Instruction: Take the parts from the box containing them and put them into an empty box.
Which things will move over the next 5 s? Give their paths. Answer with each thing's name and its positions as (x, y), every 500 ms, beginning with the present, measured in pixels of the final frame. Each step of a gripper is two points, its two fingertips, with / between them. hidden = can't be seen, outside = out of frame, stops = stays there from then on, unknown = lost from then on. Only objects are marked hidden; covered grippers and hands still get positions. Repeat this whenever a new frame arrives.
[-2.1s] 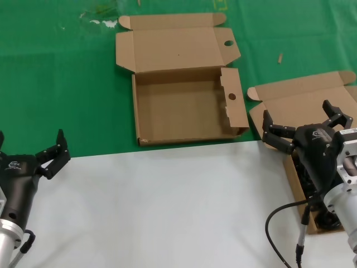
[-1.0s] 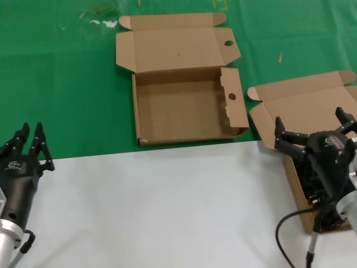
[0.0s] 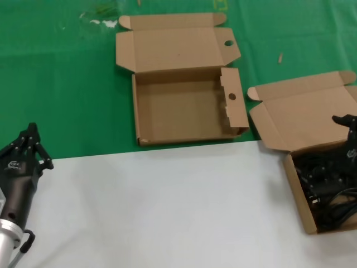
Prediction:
bundled black power cord: (346, 175) (346, 175) (346, 175) (346, 175) (346, 175) (345, 173) (340, 157) (303, 113) (234, 65) (200, 75) (172, 84)
robot's right gripper: (296, 169)/(332, 123) (323, 196)/(341, 140) (343, 195)/(344, 137) (342, 194)/(338, 141) (345, 199)/(341, 156) (337, 186)/(335, 167) (335, 173)/(335, 163) (301, 118)/(301, 108) (213, 67)/(214, 56) (158, 81)/(157, 70) (157, 91)/(156, 82)

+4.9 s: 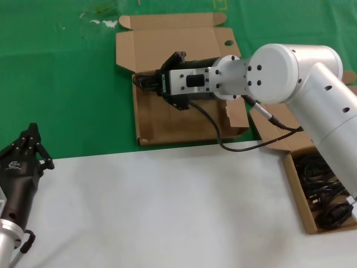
bundled black power cord: (172, 83) (173, 88) (173, 93) stops
robot's left gripper: (30, 124)/(34, 124) (30, 124)/(34, 124) (30, 124)/(34, 124) (30, 124)/(34, 124) (30, 124)/(34, 124) (25, 125)/(38, 125) (16, 127)/(46, 126) (3, 131)/(56, 130) outside/(60, 132) stops
robot's right gripper: (156, 90)/(155, 81) (160, 93)/(160, 83) (159, 86)/(160, 63) (168, 49)/(194, 10) (180, 58)/(225, 11) (182, 63)/(233, 15) (194, 67)/(248, 27) (212, 75)/(268, 44) (234, 87)/(291, 66) (257, 106)/(315, 94) (267, 115)/(324, 106)

